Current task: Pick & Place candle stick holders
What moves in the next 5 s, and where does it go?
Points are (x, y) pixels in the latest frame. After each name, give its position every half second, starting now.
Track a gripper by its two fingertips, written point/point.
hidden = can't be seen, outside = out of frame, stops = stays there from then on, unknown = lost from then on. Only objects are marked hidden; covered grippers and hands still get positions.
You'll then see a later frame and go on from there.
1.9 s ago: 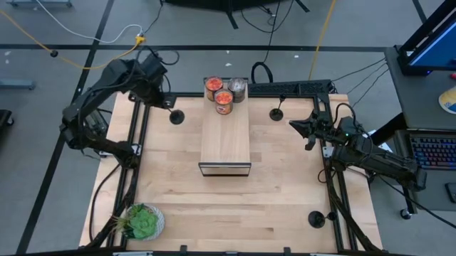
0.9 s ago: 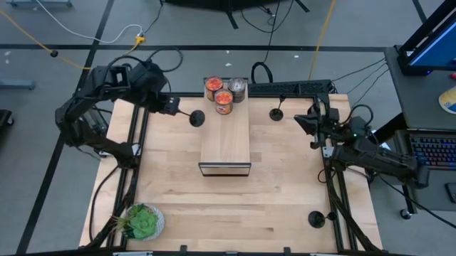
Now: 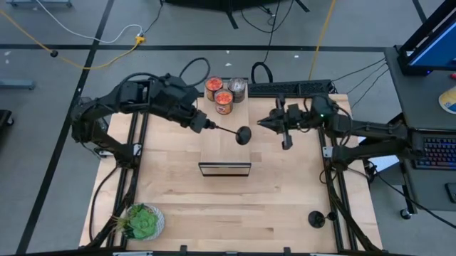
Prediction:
black candlestick holder: (229, 132) (240, 141) (245, 139) (250, 139) (256, 141) (259, 142) stops
robot's left gripper: (212, 124)/(212, 124) (225, 133)/(225, 133) (230, 132)/(231, 133) (237, 130)/(238, 130) (243, 133)/(243, 133) (246, 137)/(246, 137) (245, 137)/(245, 138) (245, 138)/(245, 138) (245, 138)/(246, 139) (245, 134)/(247, 136) (233, 130)/(238, 134)
robot's right gripper: (258, 122)/(258, 122) (243, 129)/(243, 129) (242, 133)/(242, 127) (244, 140)/(244, 129) (242, 141)/(243, 130) (242, 142)/(242, 132) (242, 140)/(243, 135) stops

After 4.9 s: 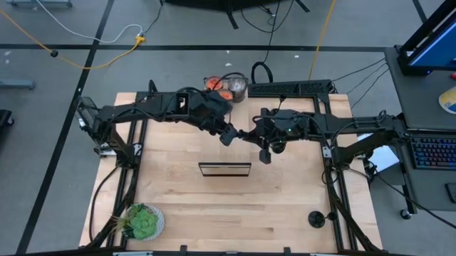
black candlestick holder: (261, 141) (254, 137) (248, 133) (243, 127) (238, 122) stops
robot's left gripper: (234, 130)/(239, 135) (216, 123)/(221, 129) (179, 111)/(186, 117) (168, 114)/(175, 118) stops
robot's right gripper: (243, 137)/(243, 136) (242, 133)/(242, 133) (234, 126)/(234, 125) (237, 115)/(237, 114) (228, 109)/(228, 108) (224, 111)/(224, 110) (225, 108)/(225, 107) (224, 109)/(225, 108) (225, 109)/(225, 108) (228, 110)/(228, 109) (228, 111)/(229, 110)

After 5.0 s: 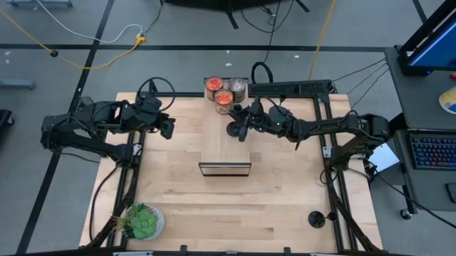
robot's right gripper: (228, 111)/(229, 110) (228, 112)/(229, 110) (228, 114)/(229, 111) (227, 115)/(230, 111) (232, 113)/(234, 109) (238, 113)/(242, 106) (242, 111)/(246, 104) (261, 101)/(267, 95) (280, 88)/(287, 86) (283, 85)/(288, 86) (280, 91)/(286, 92)

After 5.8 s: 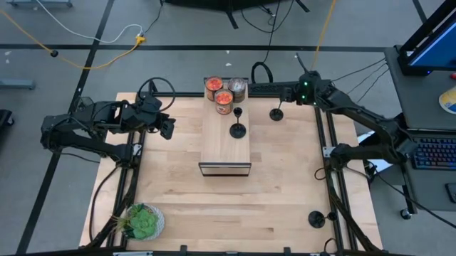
black candlestick holder: (278, 108) (278, 108) (278, 108) (278, 108) (278, 108) (278, 108) (279, 107) (280, 102) (278, 109) (277, 119) (278, 121)
robot's right gripper: (284, 94)/(290, 95) (281, 95)/(286, 96) (282, 98)/(286, 99) (284, 98)/(284, 99) (284, 98)/(285, 99) (286, 98)/(287, 98) (285, 97)/(285, 97) (286, 92)/(286, 92) (283, 98)/(283, 98) (281, 113)/(281, 113) (283, 112)/(283, 112)

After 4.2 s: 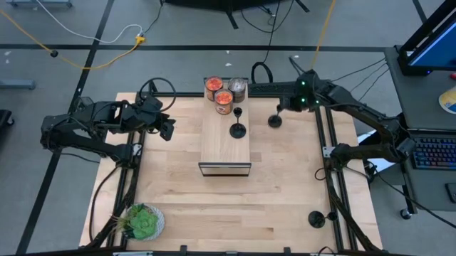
robot's right gripper: (282, 107)/(282, 107) (283, 112)/(283, 112) (284, 112)/(284, 112) (286, 109)/(286, 109) (284, 102)/(286, 103) (285, 105)/(287, 105) (285, 107)/(287, 107) (283, 108)/(285, 108) (283, 111)/(284, 111) (287, 110)/(288, 110) (292, 110)/(292, 110)

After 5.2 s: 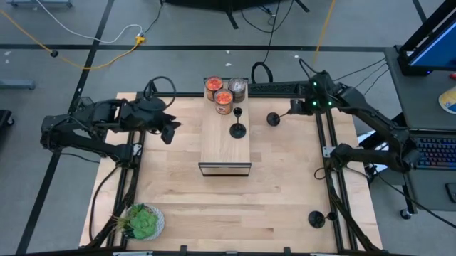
black candlestick holder: (282, 117) (279, 137) (276, 158) (274, 179) (252, 198) (244, 201) (240, 201) (239, 201) (238, 199) stops
robot's left gripper: (176, 117)/(181, 123) (202, 133)/(204, 141) (216, 145)/(218, 153) (229, 156)/(231, 165) (241, 169)/(242, 178) (246, 175)/(247, 184) (247, 175)/(249, 189) (253, 179)/(255, 192) (255, 184)/(256, 190) stops
robot's right gripper: (291, 111)/(291, 111) (291, 127)/(292, 127) (302, 144)/(302, 143) (289, 165)/(289, 165) (266, 181)/(266, 181) (256, 185)/(256, 185) (252, 185)/(252, 185) stops

